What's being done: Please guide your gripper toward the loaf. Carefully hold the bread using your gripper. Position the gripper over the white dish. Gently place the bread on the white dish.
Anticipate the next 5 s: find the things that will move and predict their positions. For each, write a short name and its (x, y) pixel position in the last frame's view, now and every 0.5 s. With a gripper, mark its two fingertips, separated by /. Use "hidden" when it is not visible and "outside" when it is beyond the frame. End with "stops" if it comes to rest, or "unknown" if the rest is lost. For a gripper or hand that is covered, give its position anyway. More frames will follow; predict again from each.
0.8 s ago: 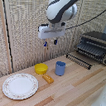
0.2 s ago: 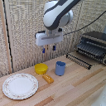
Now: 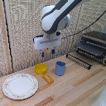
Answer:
golden bread loaf: (48, 79) (48, 79) (48, 79) (48, 79) (47, 78) (47, 78) (45, 73) (42, 65) (33, 65) (25, 72) (23, 80)
gripper: (53, 53)/(44, 55) (52, 61)/(43, 64) (52, 69)/(43, 71) (52, 76)/(44, 79) (52, 78)/(43, 81) (50, 79)/(44, 81) (48, 73)/(43, 75) (46, 62)/(40, 64) (36, 63)/(29, 65) (26, 70)/(18, 72) (25, 78)/(18, 80)

